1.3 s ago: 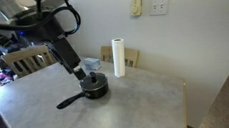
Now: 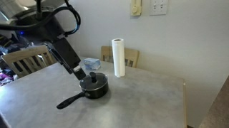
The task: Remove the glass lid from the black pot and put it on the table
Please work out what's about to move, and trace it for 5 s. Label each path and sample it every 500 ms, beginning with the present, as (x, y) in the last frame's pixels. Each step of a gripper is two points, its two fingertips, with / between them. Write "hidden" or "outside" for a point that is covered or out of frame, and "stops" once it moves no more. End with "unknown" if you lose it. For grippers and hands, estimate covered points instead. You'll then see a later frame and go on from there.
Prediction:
black two-finger robot gripper: (82, 78)/(71, 73) (82, 78)/(71, 73) (82, 78)/(71, 73) (82, 60)/(70, 60) (81, 44)/(68, 48) (81, 49)/(66, 51) (84, 52)/(68, 53) (89, 53)/(71, 56) (93, 55)/(74, 58) (94, 59)/(74, 62) (96, 65)/(78, 69)

